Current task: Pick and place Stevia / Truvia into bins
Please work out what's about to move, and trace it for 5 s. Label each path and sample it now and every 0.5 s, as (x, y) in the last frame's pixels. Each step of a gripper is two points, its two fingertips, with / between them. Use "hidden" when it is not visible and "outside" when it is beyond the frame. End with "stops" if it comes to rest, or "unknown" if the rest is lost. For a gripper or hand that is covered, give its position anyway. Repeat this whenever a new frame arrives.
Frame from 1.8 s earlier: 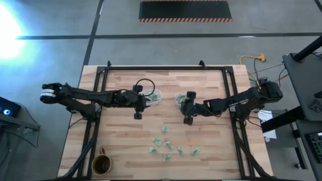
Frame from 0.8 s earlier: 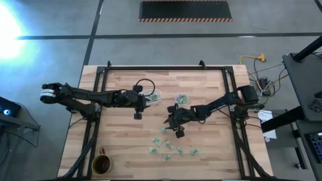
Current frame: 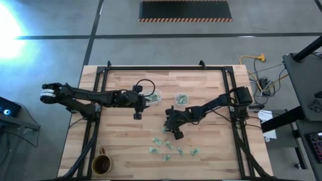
green sweetener packet: (165, 130) (164, 128) (168, 120) (177, 104) (180, 101) stops
robot's left gripper: (149, 101)/(149, 105) (150, 101)/(149, 105) (150, 100)/(150, 105) (150, 100)/(150, 105) (150, 100)/(150, 105) (150, 100)/(150, 105) (150, 100)/(150, 105) (150, 107)/(150, 111) (153, 127)/(151, 131) (159, 133)/(158, 137) (158, 136)/(157, 140)
robot's right gripper: (166, 131)/(164, 126) (165, 128)/(165, 128) (170, 119)/(170, 119) (180, 104)/(180, 104) (183, 99)/(183, 99) (183, 100)/(183, 99) (183, 99)/(185, 95) (181, 111)/(181, 107) (181, 119)/(181, 114) stops

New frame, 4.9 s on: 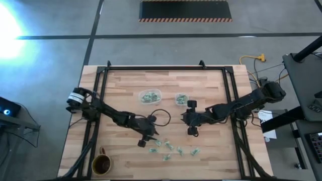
green sweetener packet: (157, 142) (157, 142) (157, 142) (157, 139) (157, 130) (156, 123) (156, 123) (156, 123) (156, 123) (156, 123) (156, 120)
robot's left gripper: (159, 135)/(157, 139) (158, 136)/(156, 140) (156, 137)/(155, 141) (155, 139)/(155, 139) (159, 126)/(159, 126) (156, 116)/(156, 116) (156, 117)/(155, 122) (155, 117)/(155, 125) (153, 117)/(153, 124) (154, 120)/(154, 124) (154, 122)/(154, 123)

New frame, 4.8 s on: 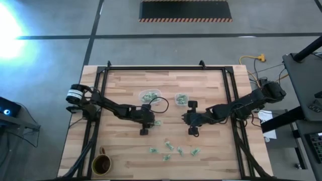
green sweetener packet: (156, 123) (155, 115) (154, 106) (152, 98) stops
robot's left gripper: (154, 121)/(154, 124) (155, 122)/(155, 122) (154, 108)/(154, 108) (148, 94)/(148, 94) (149, 95)/(149, 95) (148, 92)/(149, 97) (149, 96)/(150, 102) (149, 97)/(150, 103) stops
robot's right gripper: (182, 118)/(182, 116) (182, 118)/(182, 116) (182, 118)/(182, 116) (182, 118)/(182, 116) (182, 118)/(182, 116) (182, 118)/(182, 117) (178, 132)/(178, 131) (176, 140)/(174, 137) (170, 146)/(167, 141) stops

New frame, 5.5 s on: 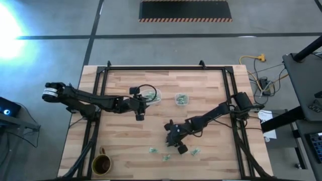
green sweetener packet: (169, 145) (171, 136) (174, 125) (180, 107) (181, 101) (182, 99) stops
robot's left gripper: (148, 99)/(149, 104) (148, 99)/(149, 104) (148, 99)/(149, 104) (148, 99)/(149, 104) (148, 99)/(149, 104) (148, 99)/(149, 104) (148, 99)/(149, 104) (148, 99)/(149, 104) (148, 99)/(149, 104) (148, 100)/(149, 105) (152, 121)/(150, 126)
robot's right gripper: (167, 146)/(166, 144) (168, 145)/(167, 144) (171, 124)/(171, 123) (178, 106)/(178, 105) (179, 100)/(179, 100) (180, 98)/(180, 97) (182, 96)/(182, 95) (182, 96)/(182, 96) (182, 98)/(183, 93) (181, 99)/(182, 95) (179, 110)/(179, 107)

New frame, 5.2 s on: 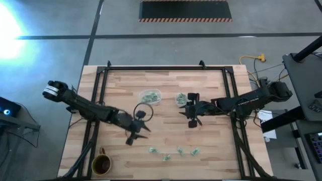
green sweetener packet: (153, 150) (153, 150) (153, 150) (153, 150) (153, 150) (153, 150) (153, 150) (154, 144) (155, 131) (153, 109) (153, 104)
robot's left gripper: (150, 131)/(148, 136) (152, 144)/(149, 150) (156, 147)/(153, 153) (157, 148)/(155, 154) (157, 148)/(155, 153) (156, 149)/(154, 154) (155, 150)/(155, 152) (157, 147)/(156, 148) (156, 130)/(156, 130) (155, 108)/(155, 108) (153, 96)/(153, 97)

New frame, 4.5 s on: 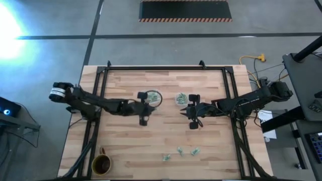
green sweetener packet: (153, 109) (153, 104) (153, 99) stops
robot's left gripper: (155, 108)/(155, 108) (153, 96)/(153, 97) (153, 96)/(153, 96) (152, 93)/(153, 96) (153, 94)/(154, 98) stops
robot's right gripper: (181, 113)/(181, 111) (181, 113)/(181, 111) (181, 113)/(181, 111) (181, 113)/(181, 111) (181, 122)/(180, 119) (185, 140)/(184, 137) (184, 155)/(183, 153) (181, 154)/(180, 152) (180, 154)/(178, 147) stops

